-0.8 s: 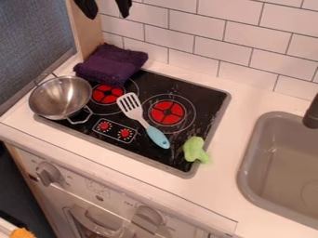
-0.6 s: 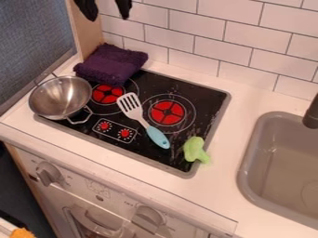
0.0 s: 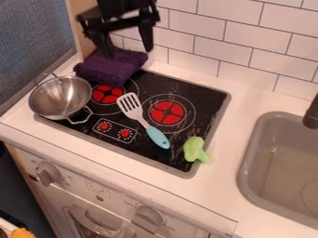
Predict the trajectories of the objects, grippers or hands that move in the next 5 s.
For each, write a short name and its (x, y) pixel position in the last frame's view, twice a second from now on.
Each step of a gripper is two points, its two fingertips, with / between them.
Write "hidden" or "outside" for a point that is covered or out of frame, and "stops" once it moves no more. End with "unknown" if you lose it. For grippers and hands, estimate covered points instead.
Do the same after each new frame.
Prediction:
white spatula with blue handle: (143, 120) (143, 120) (143, 120) (143, 121) (137, 126) (134, 108) (156, 68) (185, 66) (195, 76) (199, 82) (199, 82)
black robot gripper: (110, 58)/(149, 51) (119, 116)/(159, 104) (136, 135)/(172, 120) (143, 142)/(169, 128) (139, 144)/(154, 133) (136, 126)/(152, 114) (162, 81)/(175, 70) (192, 79)/(203, 67) (202, 88)/(213, 77) (201, 96)/(220, 82) (200, 85)/(223, 67)

